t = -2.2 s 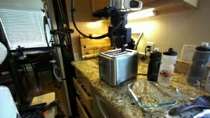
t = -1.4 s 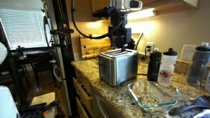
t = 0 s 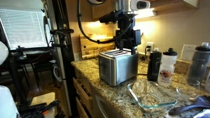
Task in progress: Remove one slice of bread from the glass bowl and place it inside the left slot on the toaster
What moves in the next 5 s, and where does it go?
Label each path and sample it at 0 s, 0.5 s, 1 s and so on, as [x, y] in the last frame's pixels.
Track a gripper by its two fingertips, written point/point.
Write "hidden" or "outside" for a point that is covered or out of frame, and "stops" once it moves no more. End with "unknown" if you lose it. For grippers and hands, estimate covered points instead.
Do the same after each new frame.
gripper: [133, 54]/[122, 50] [135, 58]/[124, 54] [137, 60]/[126, 56] [139, 64]/[128, 59] [140, 68]/[130, 62] [142, 73]/[132, 67] [143, 77]/[133, 70] [143, 79]/[133, 72] [142, 82]/[133, 75] [142, 83]/[133, 76] [143, 84]/[134, 76]

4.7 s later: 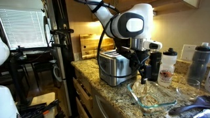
slice of bread: [139, 88] [139, 88] [139, 88] [140, 88] [140, 87] [141, 85] [142, 78] [141, 71] [139, 65] [137, 59] [136, 54]
gripper: [143, 84]/[133, 76] [143, 84]/[134, 76] [143, 84]/[135, 77] [143, 85]/[136, 79] [141, 83]/[139, 82] [142, 81]/[141, 80] [143, 74]/[142, 73] [142, 67]/[141, 66] [141, 60]/[139, 60] [138, 55]/[137, 54] [137, 50]/[135, 49]

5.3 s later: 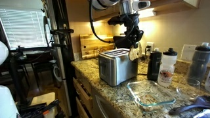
slice of bread: [135, 52] [133, 47] [130, 43] [127, 40] [124, 40] [122, 41] [119, 42] [116, 44] [115, 44] stops
gripper: [136, 48]/[135, 48] [134, 43]/[133, 43] [131, 39]/[130, 39] [127, 36]/[126, 36] [124, 37]/[123, 36] [122, 38]/[121, 38] [119, 38]/[118, 38] [116, 39]/[115, 39] [116, 42]/[114, 41] stops

